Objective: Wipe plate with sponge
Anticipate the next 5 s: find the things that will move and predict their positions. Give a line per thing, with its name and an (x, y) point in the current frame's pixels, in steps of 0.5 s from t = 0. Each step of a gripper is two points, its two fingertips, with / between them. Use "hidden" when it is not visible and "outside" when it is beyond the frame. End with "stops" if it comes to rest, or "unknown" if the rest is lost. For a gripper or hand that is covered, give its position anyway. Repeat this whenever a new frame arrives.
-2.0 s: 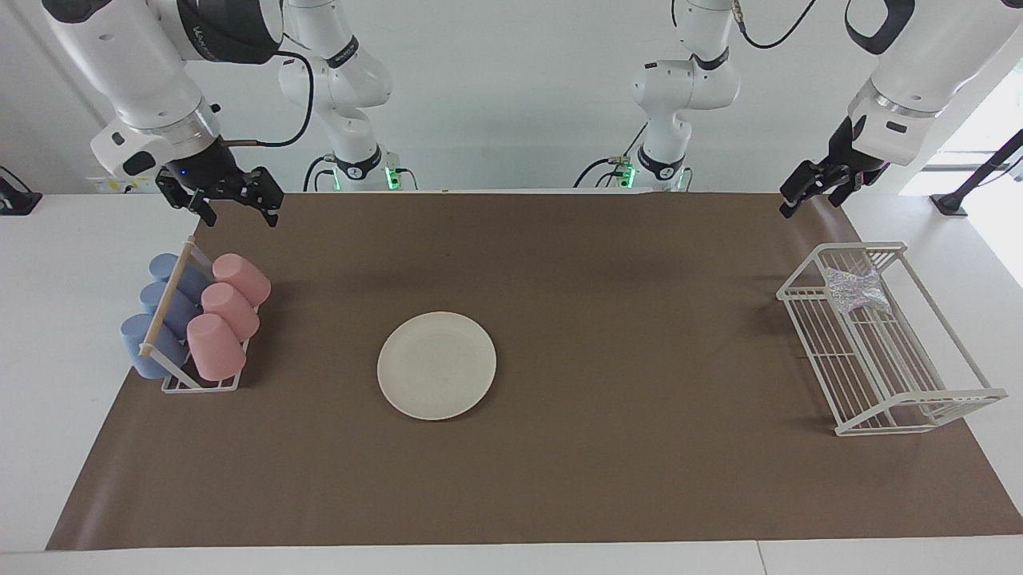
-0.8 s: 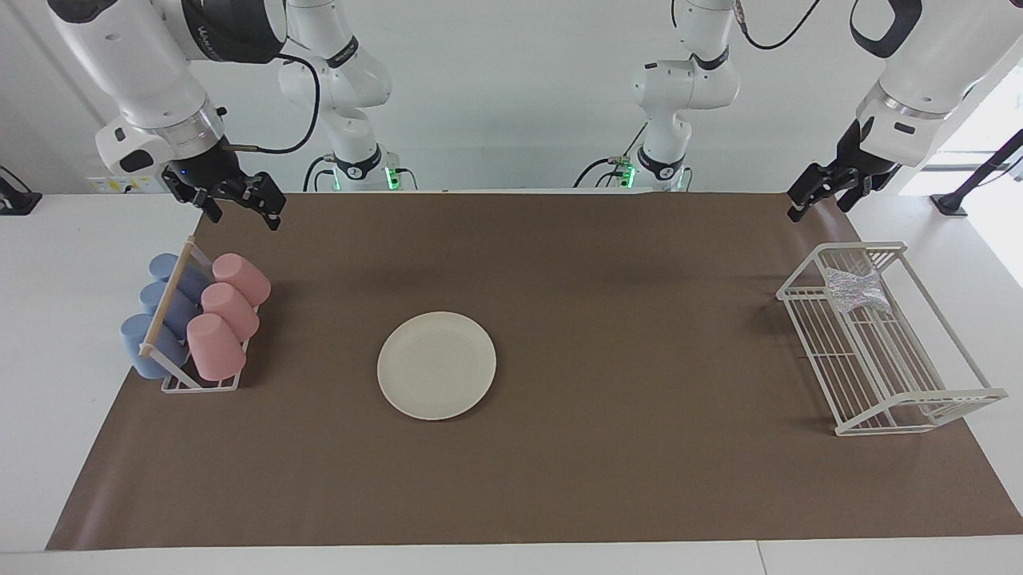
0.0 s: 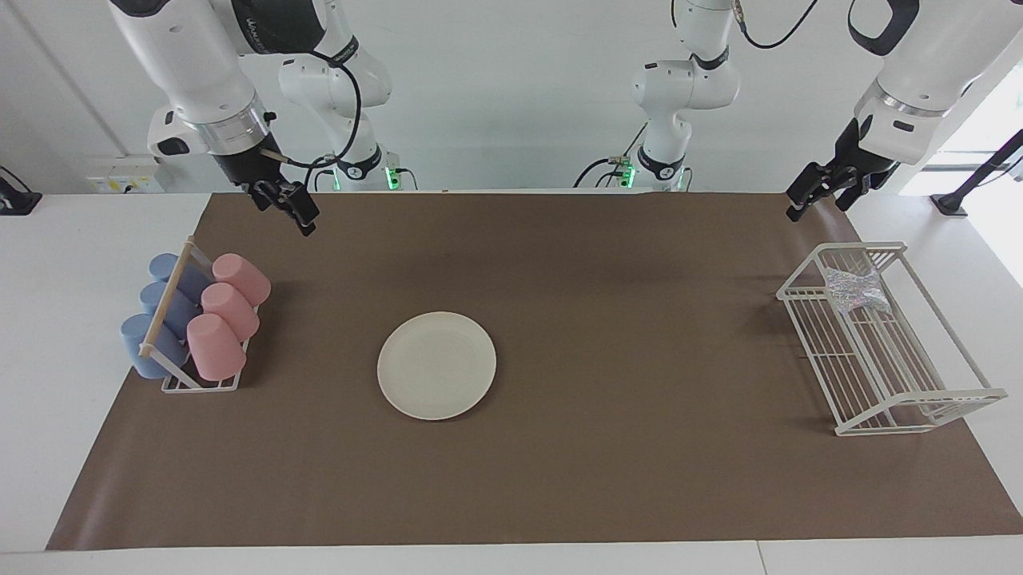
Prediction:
silvery mesh sponge: (855, 291) (855, 291) (855, 291) (855, 291) (855, 291) (855, 291) (858, 292) (856, 288) (823, 266) (761, 242) (686, 218)
robot's left gripper: (795, 216)/(840, 205) (797, 216)/(842, 205) (777, 224)/(829, 209) (782, 273)/(837, 252) (811, 299)/(862, 275) (828, 302)/(871, 280) (848, 293)/(849, 292) (857, 291)/(859, 290) (831, 255)/(833, 254) (771, 232)/(772, 231) (712, 212)/(712, 212)
robot's right gripper: (268, 208)/(308, 232) (309, 196)/(331, 232) (346, 188)/(365, 225) (345, 189)/(363, 226) (376, 181)/(389, 219) (388, 175)/(401, 214) (391, 174)/(402, 213) (398, 172)/(410, 210) (402, 170)/(414, 209) (402, 170)/(414, 208) (417, 170)/(424, 208)

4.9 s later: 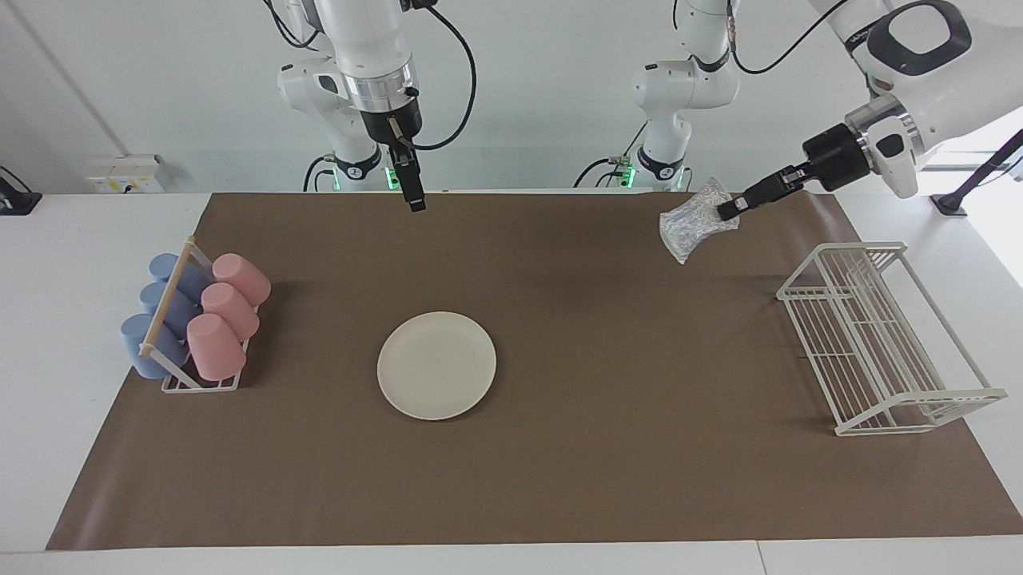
silvery mesh sponge: (699, 220) (586, 199) (556, 193) (545, 191) (544, 189) (545, 188) (545, 187) (524, 211) (491, 268) (459, 336) (416, 357)
robot's left gripper: (721, 213)/(721, 213) (609, 191)/(609, 191) (569, 185)/(569, 186) (565, 185)/(565, 185) (566, 183)/(566, 184) (566, 183)/(566, 184) (564, 181)/(564, 182) (575, 176)/(578, 195) (615, 186)/(628, 204) (673, 217)/(700, 227) (727, 239)/(768, 242)
robot's right gripper: (411, 171)/(419, 209) (455, 167)/(453, 204) (521, 157)/(526, 190) (530, 156)/(540, 188) (532, 169)/(544, 199) (538, 183)/(543, 195) (540, 188)/(542, 191) (528, 199)/(530, 201) (471, 302)/(473, 305) (452, 343)/(453, 345) (412, 360)/(414, 363)

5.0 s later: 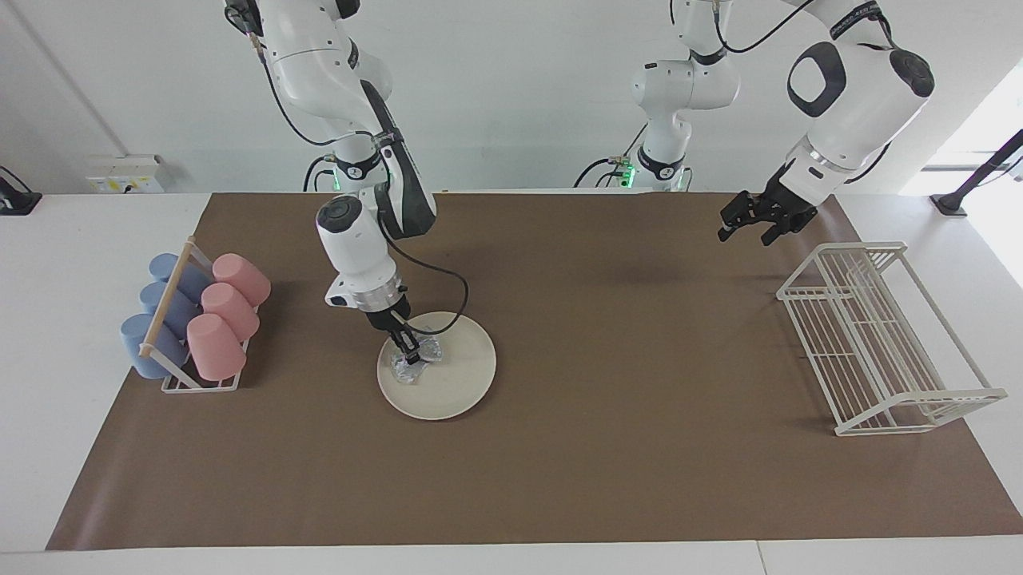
silvery mesh sponge: (416, 358) (436, 350) (423, 356) (445, 348) (475, 333) (484, 251) (530, 203) (567, 199) (571, 200) stops
robot's left gripper: (728, 239)/(770, 242) (741, 242)/(786, 244) (742, 242)/(786, 244) (742, 242)/(786, 243) (744, 243)/(788, 243) (725, 237)/(755, 240) (689, 216)/(699, 229) (640, 190)/(645, 213) (599, 182)/(609, 207) (591, 189)/(596, 199) (593, 192)/(593, 193)
robot's right gripper: (412, 360)/(414, 362) (463, 342)/(465, 344) (404, 366)/(406, 368) (452, 350)/(454, 352) (466, 343)/(468, 345) (478, 257)/(480, 259) (536, 197)/(537, 200) (567, 201)/(568, 204) stops

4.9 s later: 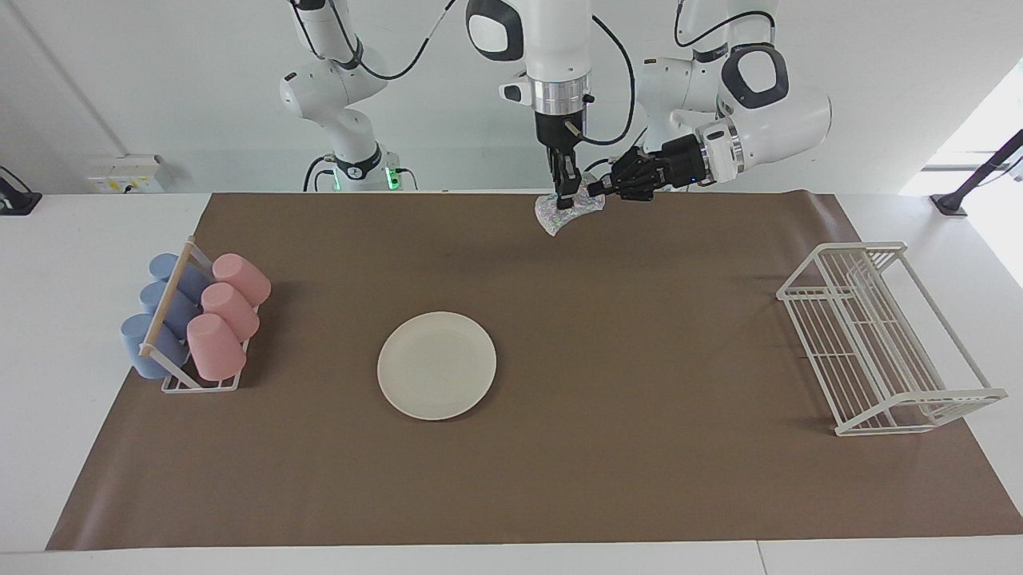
silvery mesh sponge: (569, 204) (592, 215) (630, 222) (684, 227) (752, 237) (829, 246) (876, 257) (858, 273) (848, 283) stops
robot's left gripper: (593, 192)/(593, 193) (601, 195)/(601, 195) (655, 213)/(655, 214) (690, 211)/(691, 211) (763, 227)/(765, 227) (830, 223)/(832, 223) (866, 239)/(867, 238) (846, 266)/(848, 265) (832, 275)/(833, 274) (822, 288)/(844, 269) (807, 299)/(848, 264)
robot's right gripper: (563, 203)/(565, 209) (464, 195)/(489, 222) (302, 220)/(350, 239) (253, 223)/(310, 229) (237, 211)/(295, 213) (235, 210)/(293, 212) (226, 213)/(283, 216) stops

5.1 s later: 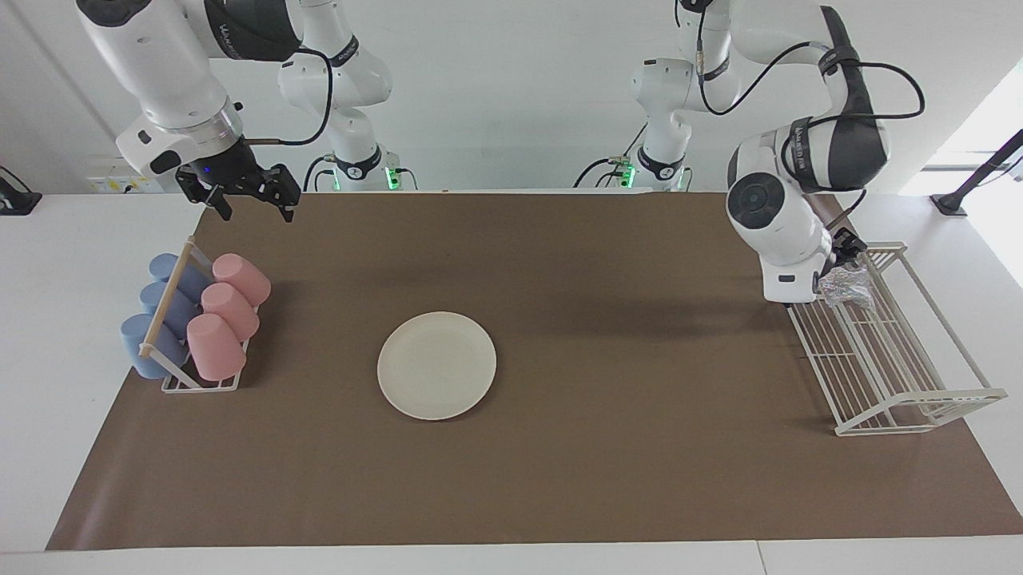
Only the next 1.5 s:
robot's left gripper: (809, 297)/(853, 264) (811, 273)/(854, 245) (780, 217)/(825, 203) (774, 228)/(818, 217)

